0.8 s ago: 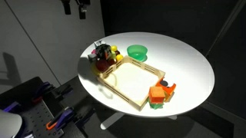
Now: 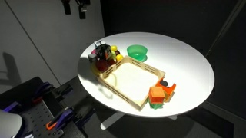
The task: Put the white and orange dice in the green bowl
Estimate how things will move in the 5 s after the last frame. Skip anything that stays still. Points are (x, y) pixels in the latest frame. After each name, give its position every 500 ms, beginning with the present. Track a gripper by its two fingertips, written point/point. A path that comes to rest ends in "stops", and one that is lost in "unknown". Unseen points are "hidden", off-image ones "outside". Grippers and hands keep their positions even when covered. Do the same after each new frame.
gripper: (82, 19)/(69, 15) (88, 20)/(75, 16) (94, 22)/(81, 20) (99, 27)/(87, 24) (103, 31)/(91, 29) (103, 31)/(92, 28) (105, 34)/(94, 31) (106, 40)/(95, 37) (108, 44)/(97, 42) (109, 48)/(98, 45) (108, 49)/(100, 48)

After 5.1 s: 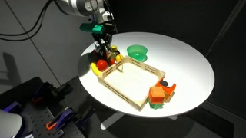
white, black and orange dice: (105, 51) (107, 44) (112, 39) (118, 39) (123, 40) (128, 42) (133, 45) (139, 48) (140, 50) stops
gripper: (107, 49)/(101, 47) (108, 41)/(106, 41) (113, 35)/(111, 35) (118, 35)/(116, 35) (124, 38)/(122, 37) (130, 38)/(128, 37) (133, 38)/(130, 37) (136, 38)/(128, 34) (135, 36)/(126, 32) (131, 32)/(122, 28) (123, 30)/(114, 27)

